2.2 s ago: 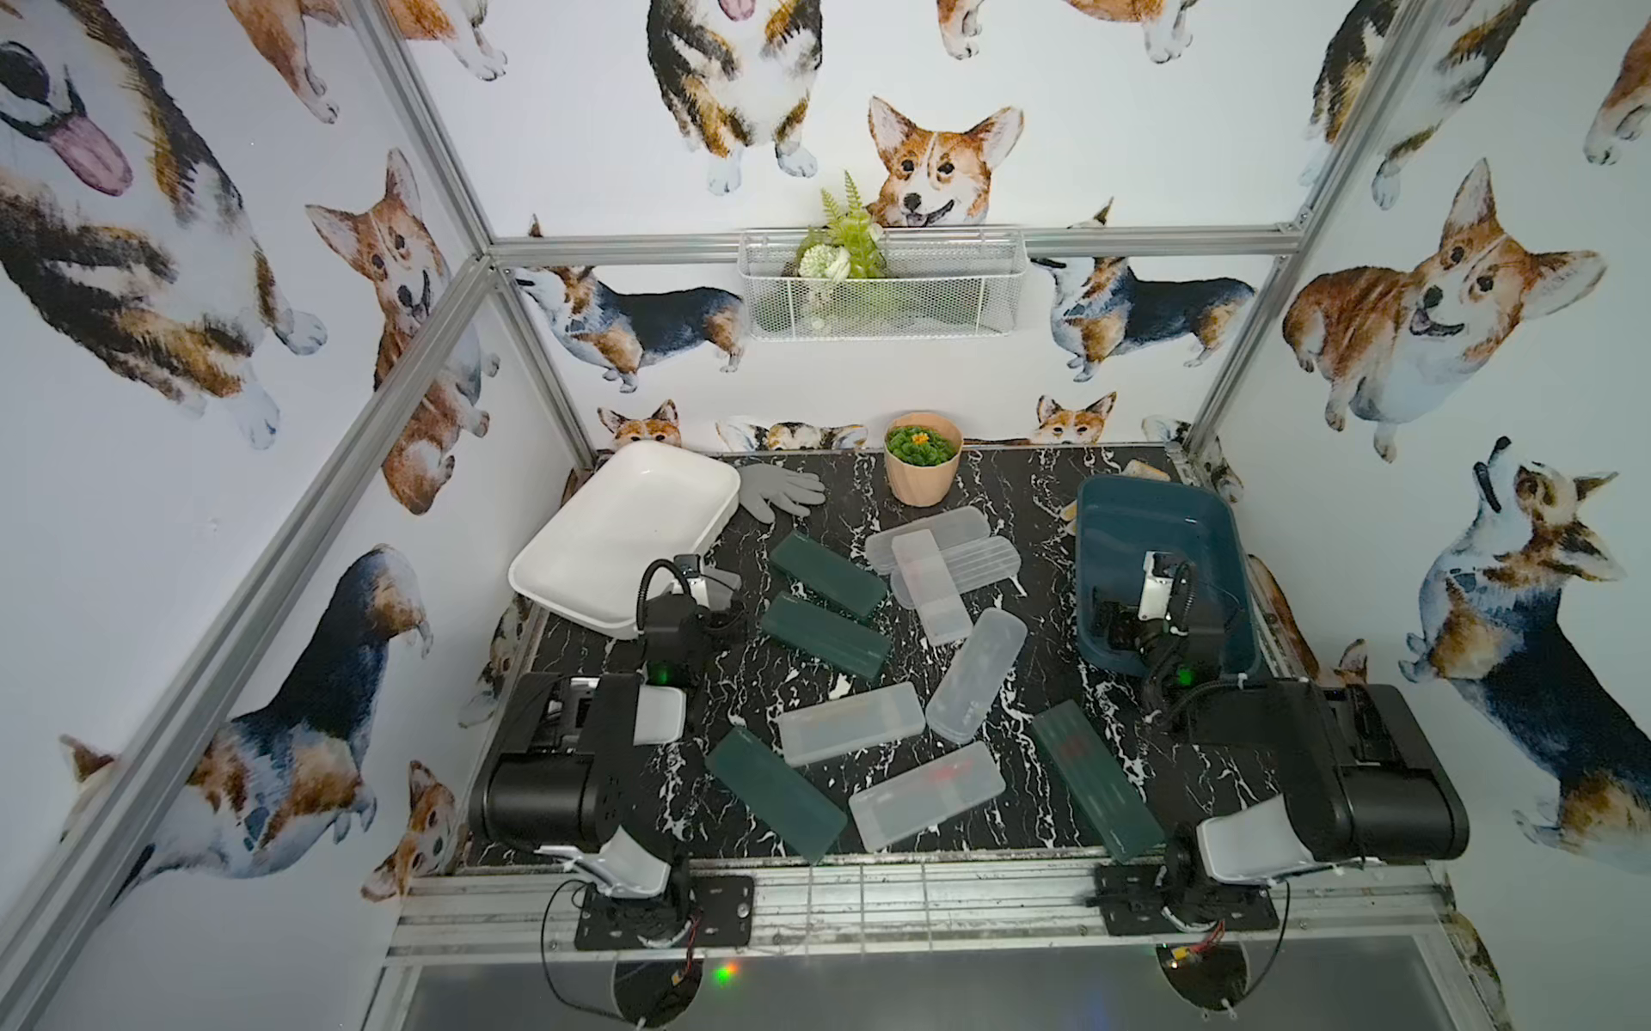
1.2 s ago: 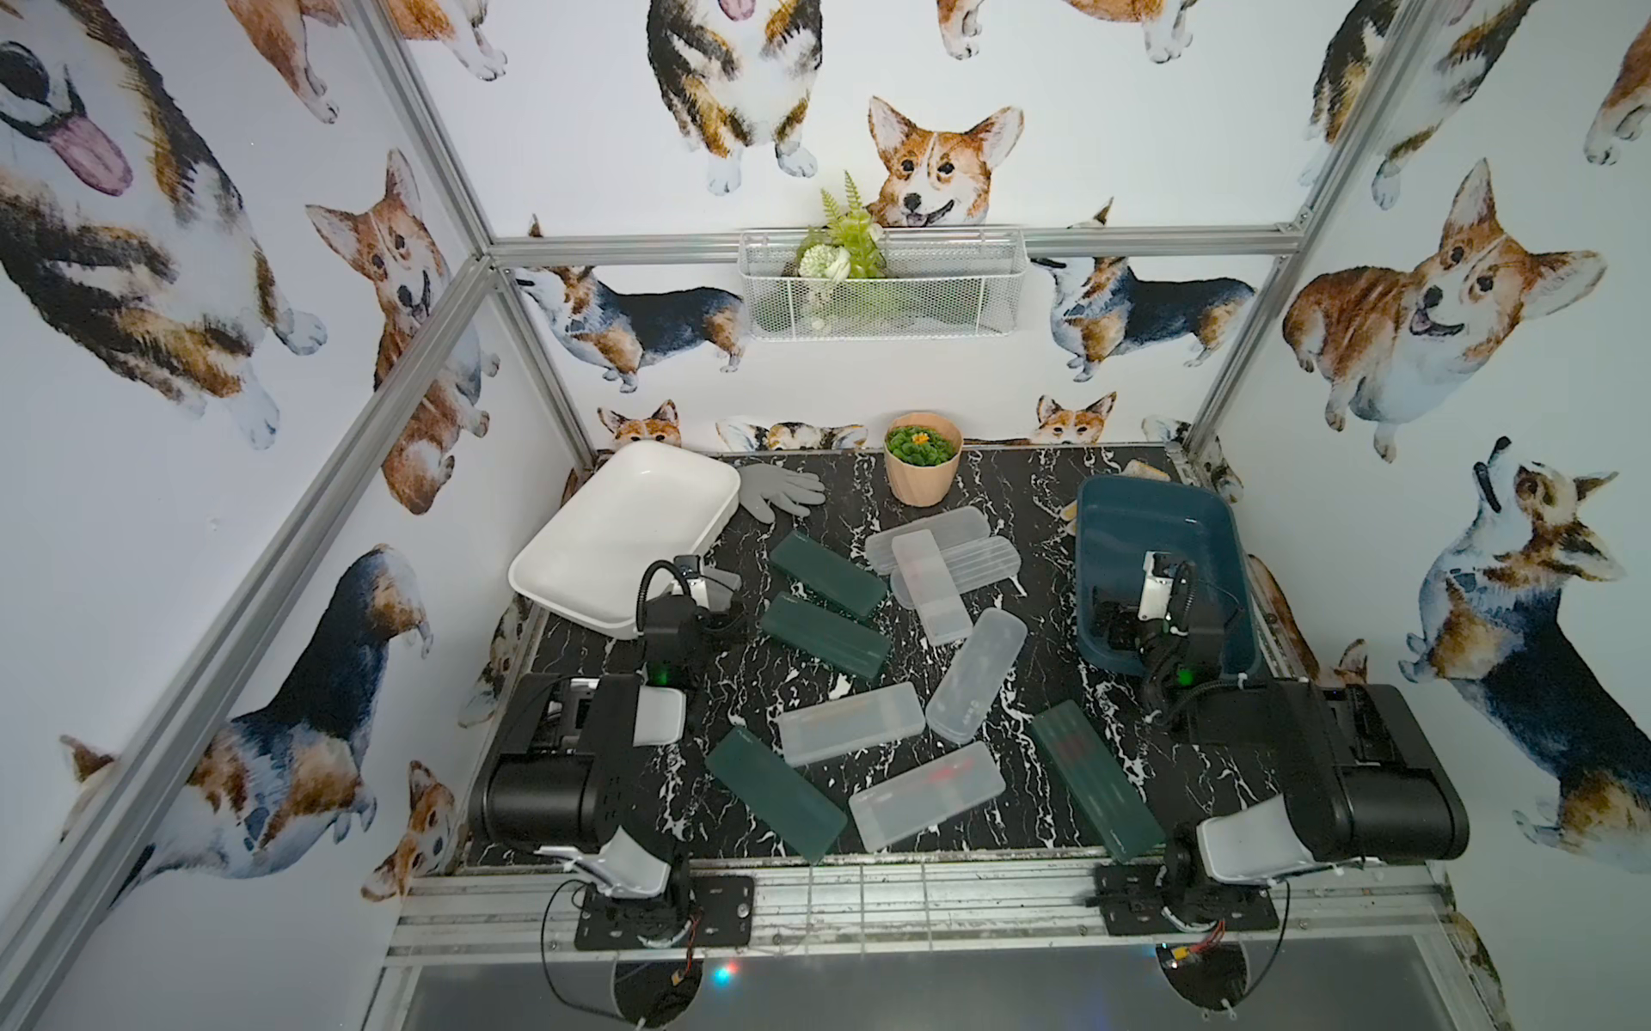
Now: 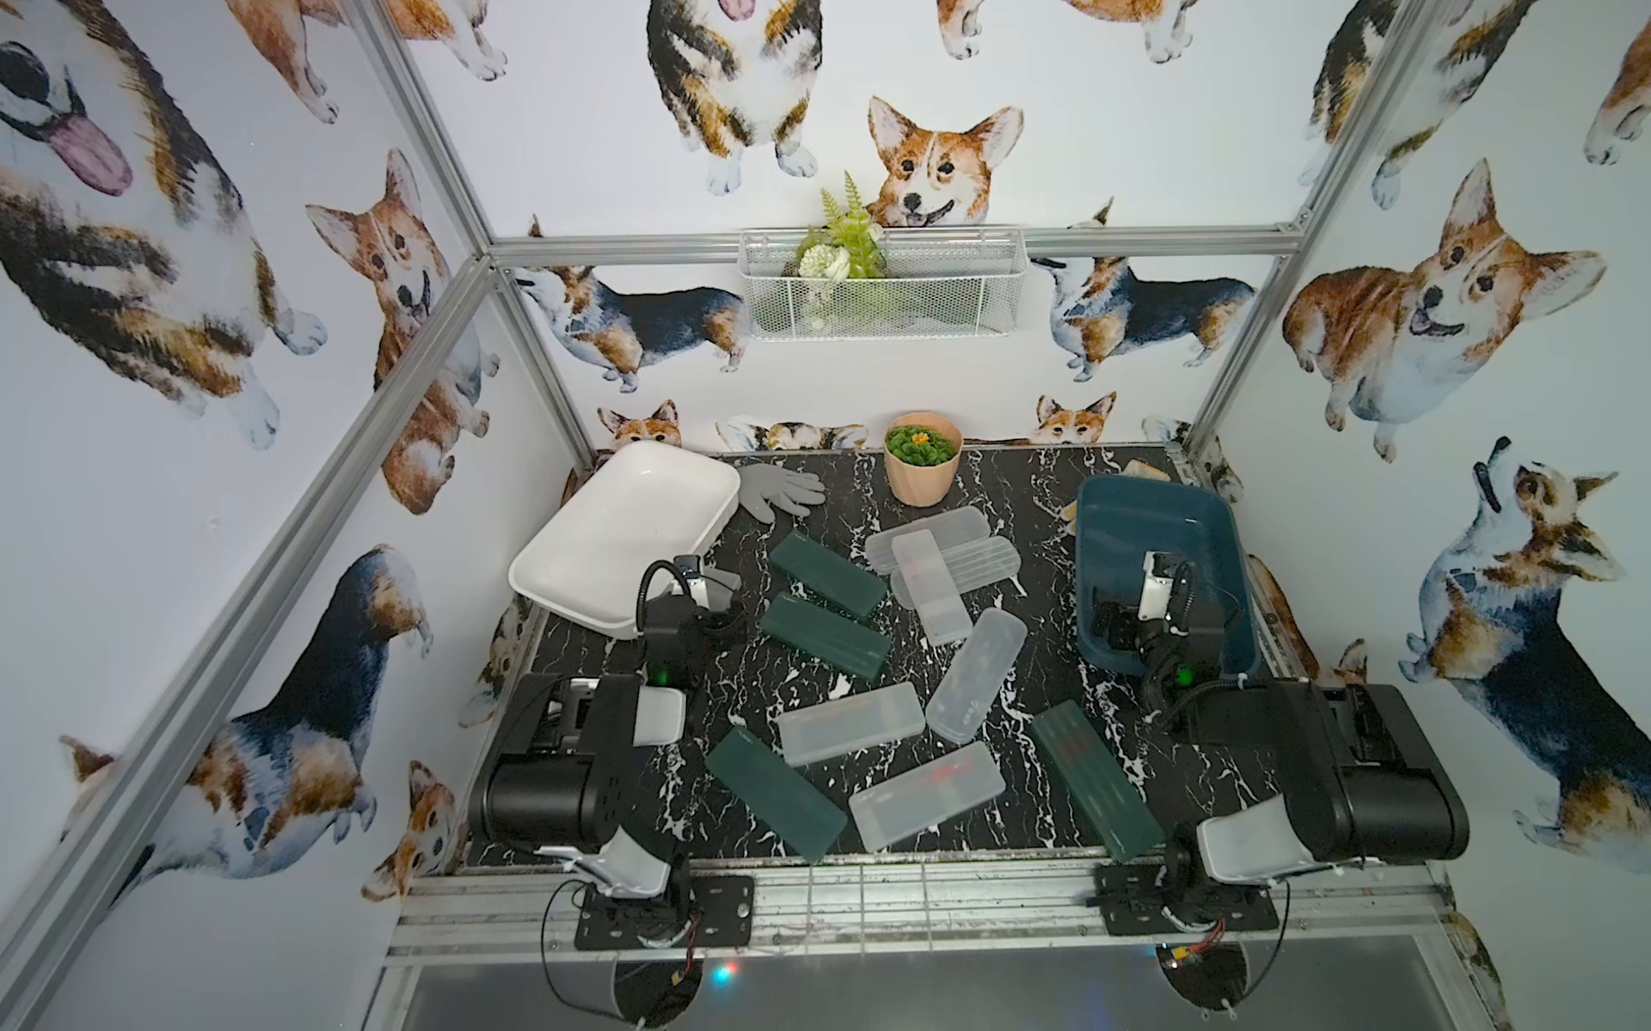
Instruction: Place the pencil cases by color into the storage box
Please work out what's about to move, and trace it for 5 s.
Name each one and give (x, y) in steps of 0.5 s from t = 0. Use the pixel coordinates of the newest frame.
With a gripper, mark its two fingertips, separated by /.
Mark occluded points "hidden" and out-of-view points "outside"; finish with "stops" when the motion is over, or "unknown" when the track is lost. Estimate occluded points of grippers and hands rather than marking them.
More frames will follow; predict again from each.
left gripper: (740, 631)/(740, 608) (740, 631)/(740, 608) (740, 631)/(740, 608) (737, 628)/(737, 604) (733, 609)/(733, 584) (736, 591)/(736, 564) (763, 593)/(763, 557) (782, 609)/(782, 566) stops
right gripper: (1096, 634)/(1102, 603) (1096, 634)/(1102, 603) (1096, 634)/(1102, 603) (1098, 630)/(1103, 599) (1103, 612)/(1110, 579) (1103, 588)/(1112, 551) (1013, 584)/(1014, 540) (934, 589)/(927, 544) (918, 595)/(910, 554) stops

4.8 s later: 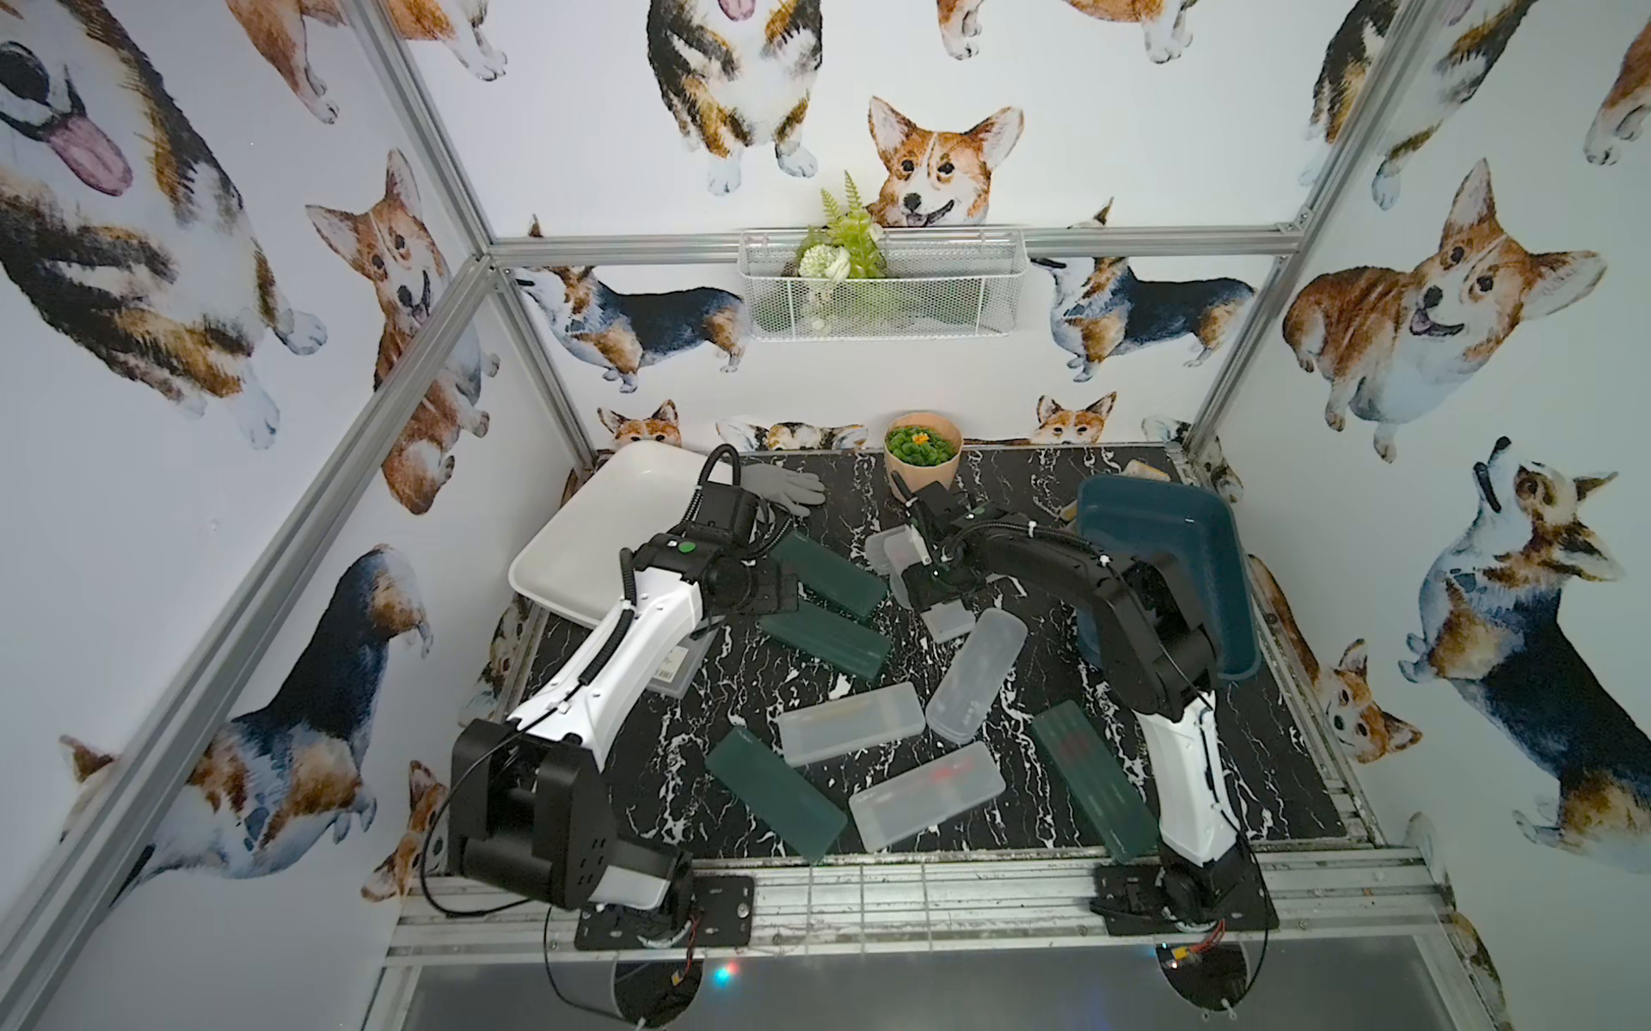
clear rectangular pencil case: (929, 585) (934, 562) (948, 538) (1058, 538) (1135, 582) (1151, 602) (1151, 629) (1156, 655) stops
left gripper: (779, 611)/(782, 570) (788, 589)/(791, 547) (804, 566)/(806, 522) (842, 564)/(847, 520) (884, 575)/(894, 531) (896, 579)/(906, 534) (895, 583)/(905, 536) (895, 583)/(905, 536) (893, 572)/(903, 526) (881, 579)/(889, 531) (869, 585)/(875, 537)
right gripper: (916, 608)/(908, 575) (921, 585)/(914, 551) (936, 566)/(930, 530) (1042, 562)/(1036, 524) (1130, 601)/(1110, 564) (1145, 624)/(1126, 584) (1143, 655)/(1132, 611) (1145, 675)/(1138, 631) (1158, 593)/(1145, 557) (1106, 615)/(1080, 580) (1053, 637)/(1015, 603)

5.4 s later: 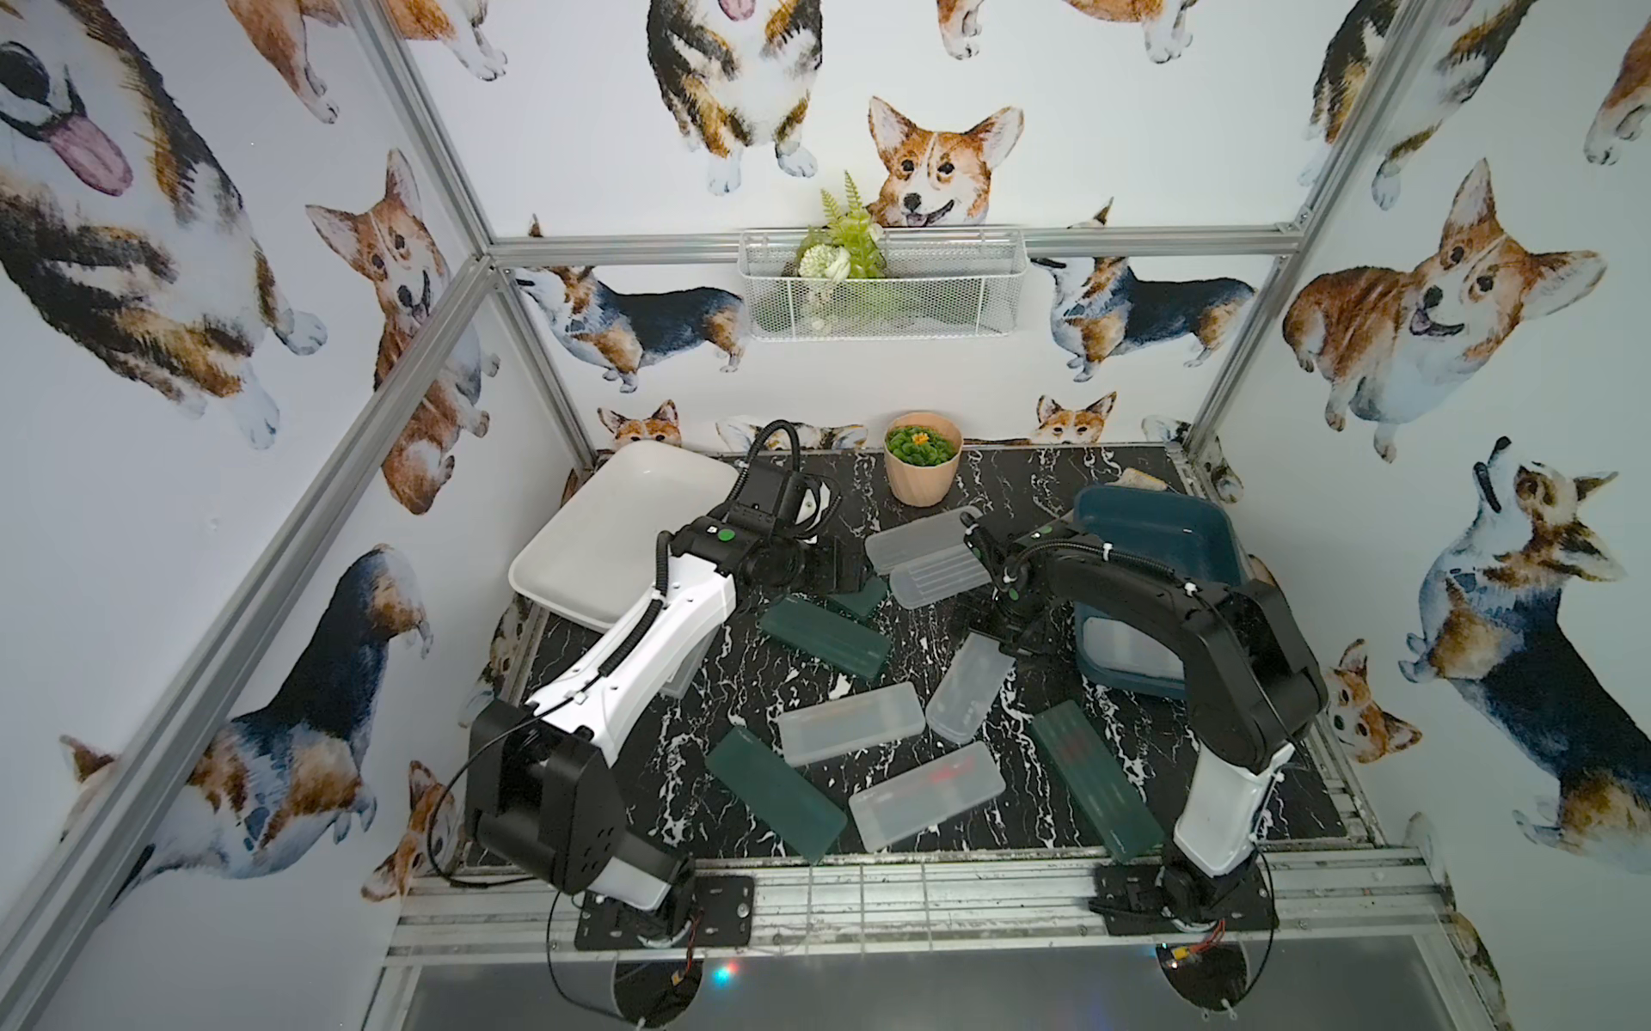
clear rounded pencil case: (975, 675) (975, 675) (975, 675) (970, 650) (965, 618) (1010, 558) (1098, 540) (1138, 557) (1143, 572) (1145, 585) (1143, 588)
left gripper: (859, 590)/(864, 541) (860, 589)/(865, 541) (861, 588)/(867, 541) (859, 576)/(864, 531) (855, 562)/(860, 518) (854, 537)/(858, 493) (894, 539)/(908, 498) (924, 558)/(947, 519) (930, 573)/(957, 535) stops
right gripper: (1011, 655)/(962, 621) (1010, 656)/(965, 625) (1009, 657)/(967, 628) (1003, 633)/(961, 605) (996, 602)/(953, 576) (1049, 553)/(1011, 517) (1145, 552)/(1119, 502) (1183, 577)/(1164, 523) (1182, 593)/(1165, 541) (1179, 606)/(1166, 557) (1176, 611)/(1163, 559)

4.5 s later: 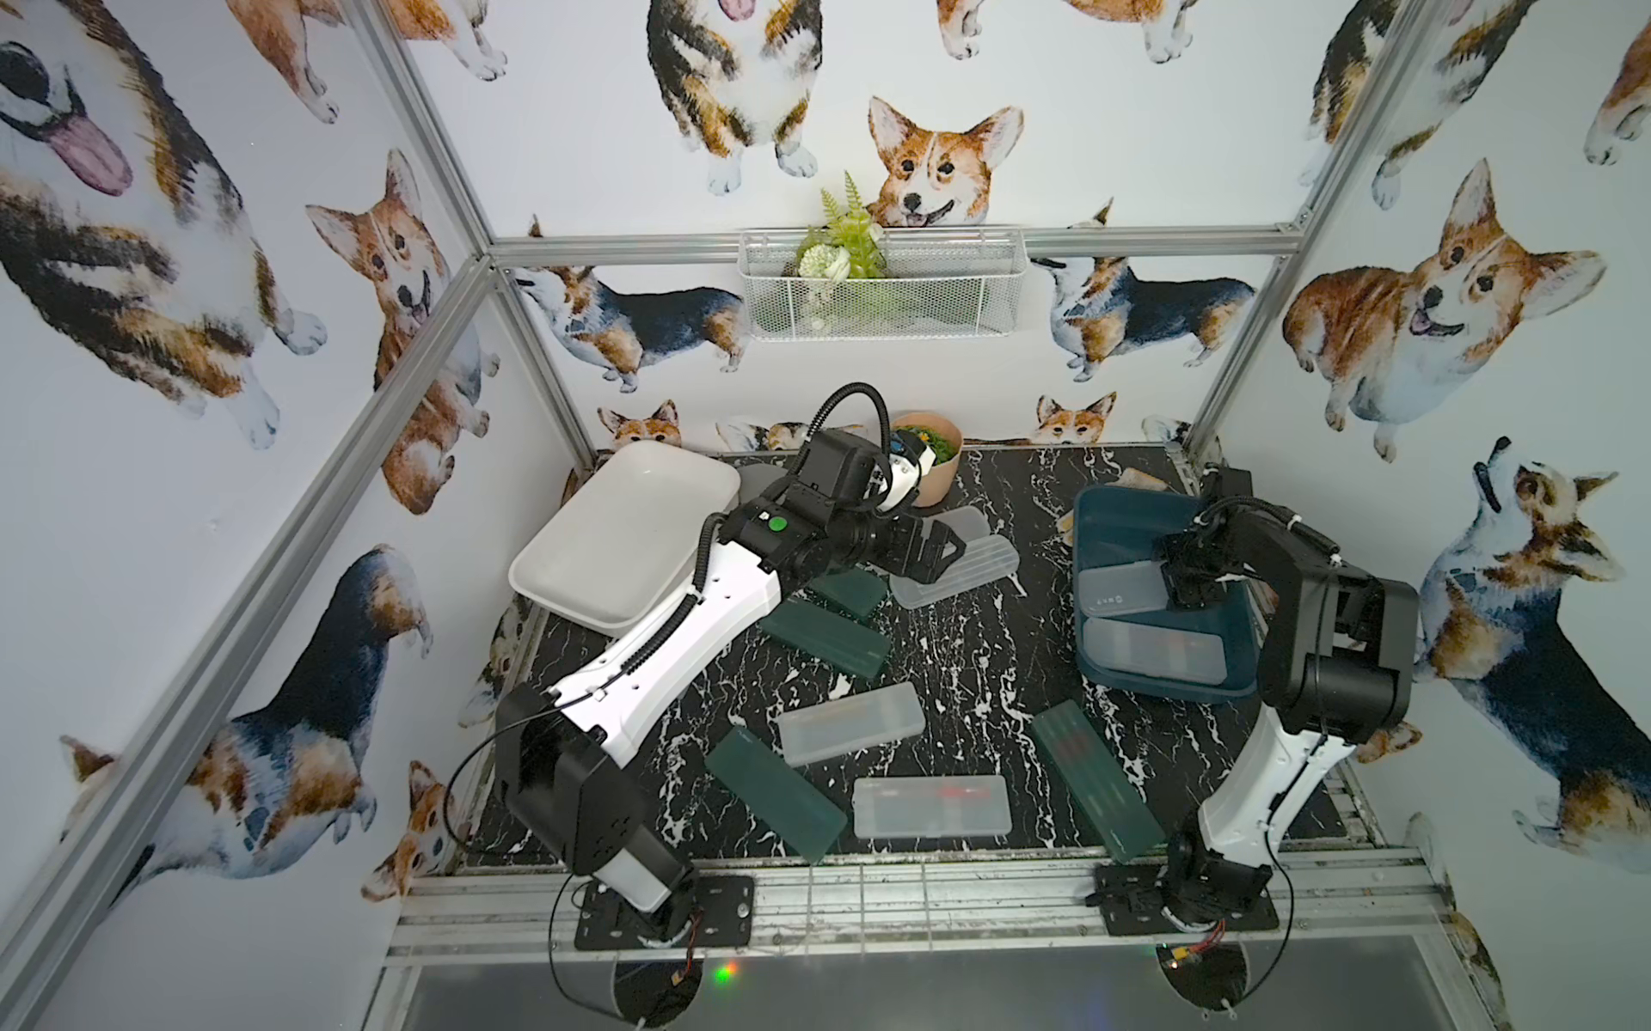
left gripper: (934, 583)/(962, 544) (936, 577)/(965, 539) (924, 549)/(944, 510) (846, 541)/(846, 495) (815, 562)/(808, 515) stops
right gripper: (1179, 606)/(1166, 557) (1176, 611)/(1163, 559) (1184, 557)/(1161, 495) (1029, 526)/(985, 497) (998, 567)/(947, 534) (1002, 567)/(954, 523) (1005, 570)/(960, 524) (1000, 561)/(961, 525) (1010, 574)/(975, 537) (1014, 586)/(971, 539) (1006, 585)/(955, 531)

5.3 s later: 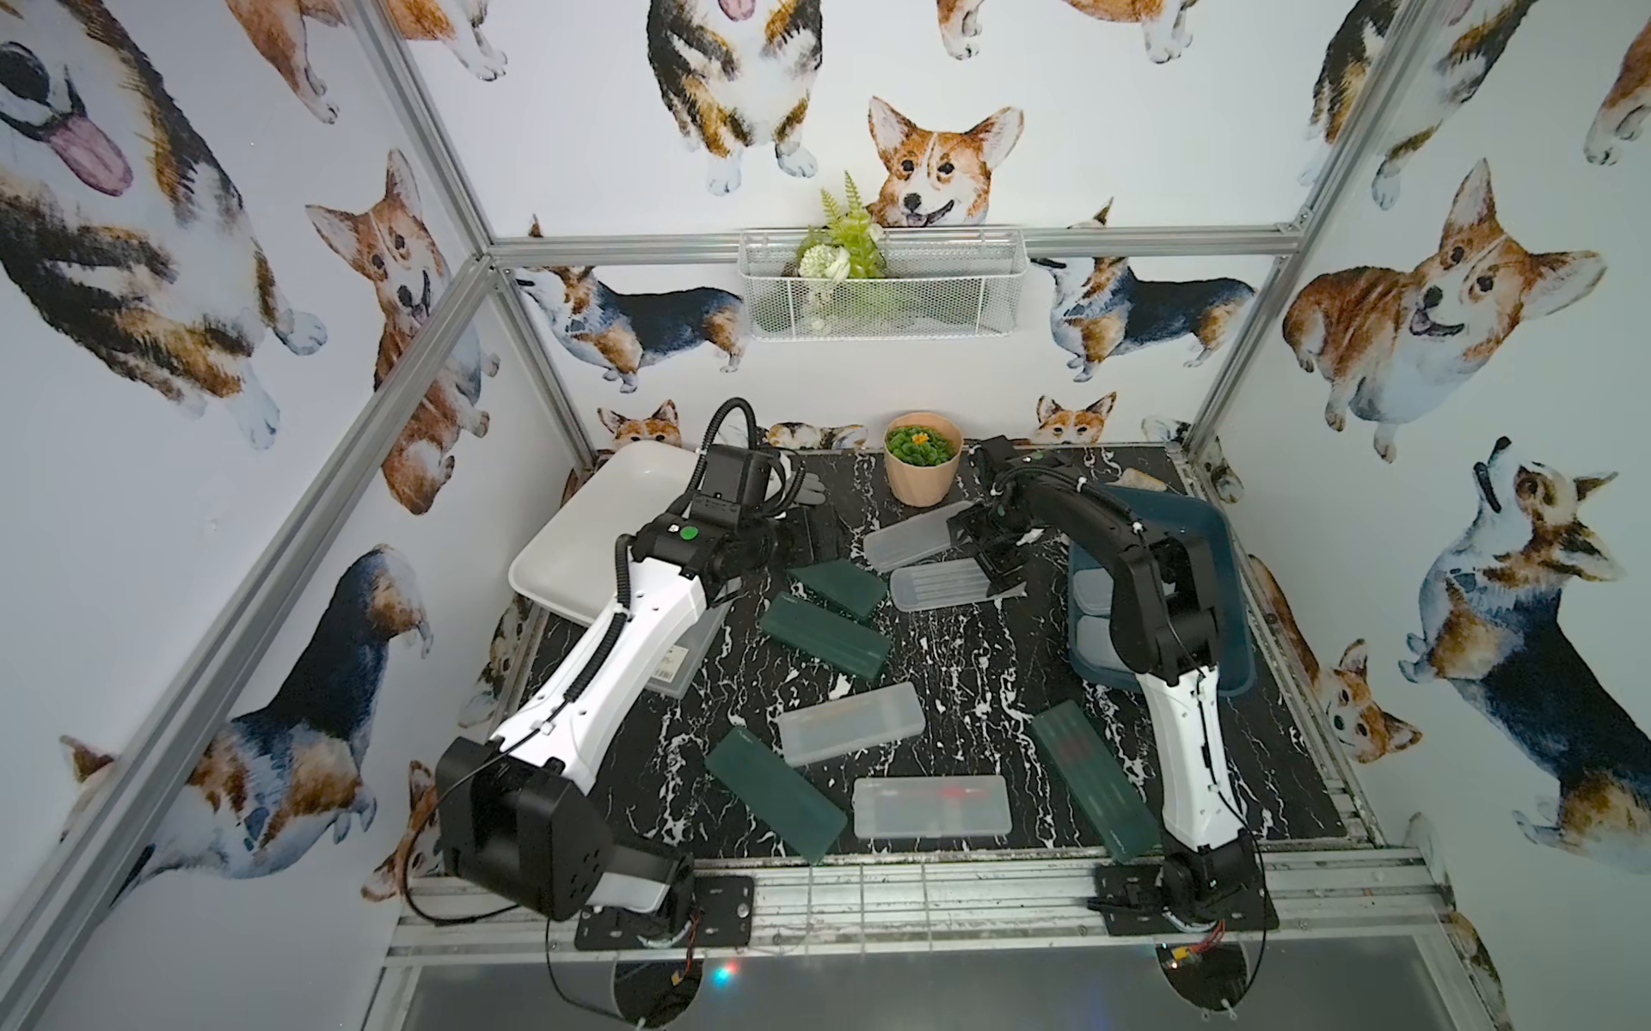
clear ribbed pencil case: (957, 583) (957, 583) (955, 584) (950, 580) (940, 563) (958, 533) (1037, 527) (1123, 537) (1159, 531) (1149, 523) (1134, 537)
left gripper: (815, 559)/(808, 513) (817, 559)/(810, 513) (819, 556)/(812, 510) (819, 553)/(812, 507) (818, 547)/(811, 501) (821, 531)/(817, 486) (843, 521)/(845, 477) (895, 531)/(909, 491) (937, 548)/(961, 512) stops
right gripper: (1001, 585)/(952, 531) (1008, 587)/(963, 533) (1005, 589)/(971, 540) (1001, 581)/(970, 537) (997, 558)/(961, 516) (1022, 533)/(993, 485) (1108, 535)/(1087, 485) (1196, 554)/(1179, 503) (1225, 550)/(1209, 500) (1206, 538)/(1188, 491) (1185, 552)/(1167, 505)

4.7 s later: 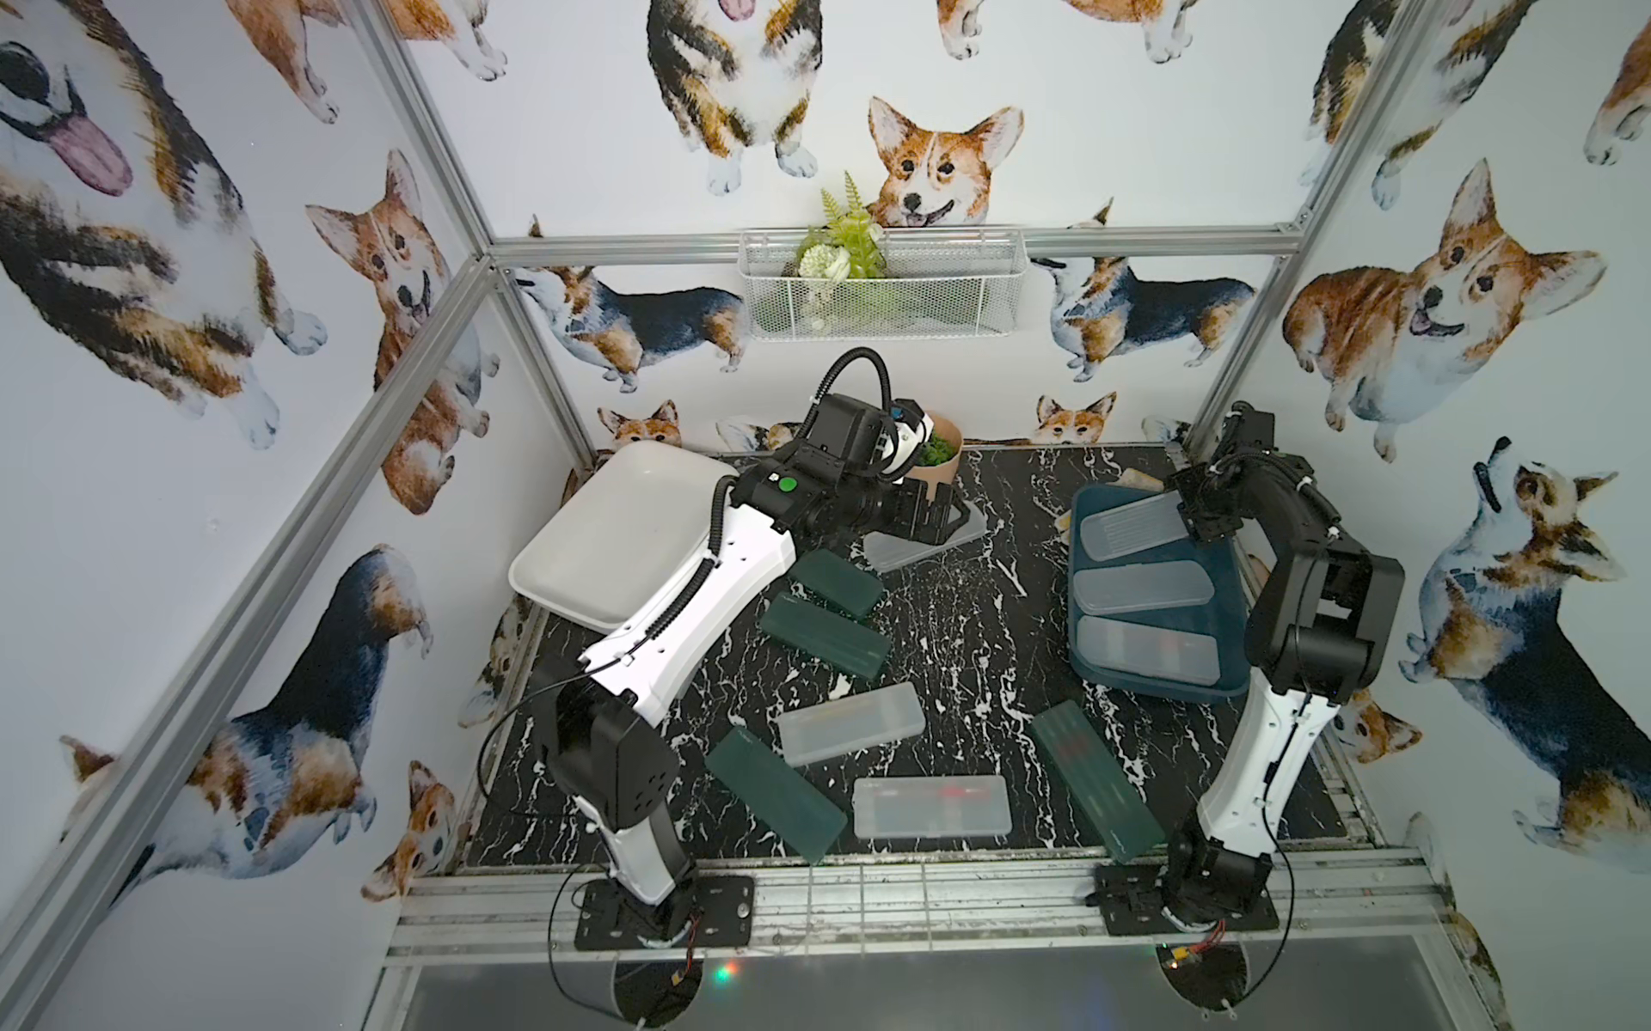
clear rounded pencil case: (1143, 588) (1138, 593) (1138, 611) stops
clear ribbed pencil case: (1143, 523) (1130, 544) (1122, 565) stops
left gripper: (944, 546)/(967, 513) (944, 546)/(967, 513) (933, 554)/(956, 520) (926, 549)/(945, 512) (905, 546)/(919, 510) (832, 561)/(824, 519) (782, 573)/(758, 530) (769, 579)/(743, 537) stops
right gripper: (1197, 536)/(1179, 490) (1179, 559)/(1161, 513) (1172, 578)/(1153, 533) (1183, 549)/(1155, 493) (1129, 515)/(1085, 460) (1024, 572)/(990, 536) (957, 663)/(933, 637) (931, 716)/(916, 690) (908, 739)/(897, 703) (891, 742)/(882, 704) (885, 742)/(877, 704)

